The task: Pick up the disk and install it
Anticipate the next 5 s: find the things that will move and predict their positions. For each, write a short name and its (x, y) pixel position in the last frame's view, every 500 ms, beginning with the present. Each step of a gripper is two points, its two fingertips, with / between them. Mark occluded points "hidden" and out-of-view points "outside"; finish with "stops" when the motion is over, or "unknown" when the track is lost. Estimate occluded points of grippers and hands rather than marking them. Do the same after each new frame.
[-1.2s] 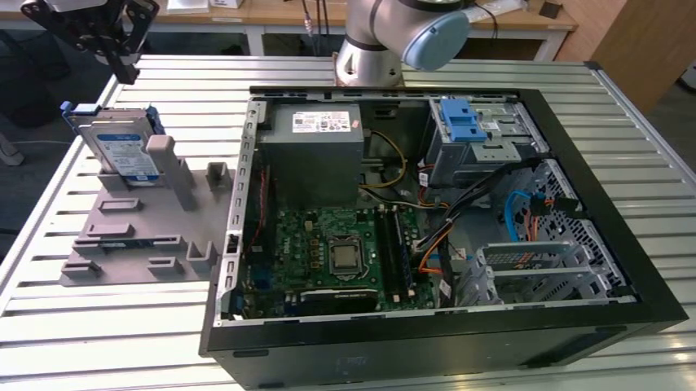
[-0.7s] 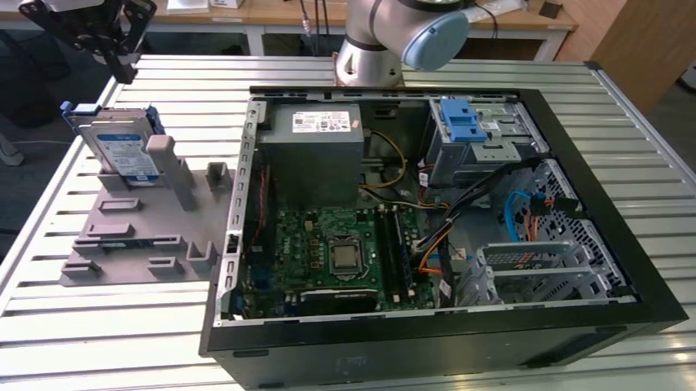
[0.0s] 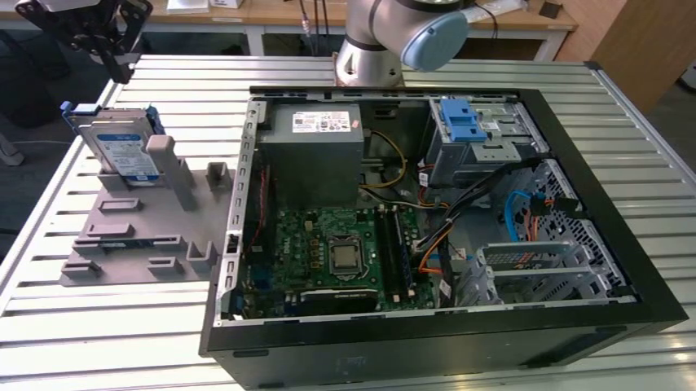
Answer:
gripper: (128, 84)/(127, 84) (122, 83)/(122, 83) (115, 84)/(115, 84) (111, 86)/(110, 86) (107, 88)/(106, 88) (100, 91)/(100, 91) (90, 92)/(89, 92) (83, 92)/(82, 92) stops

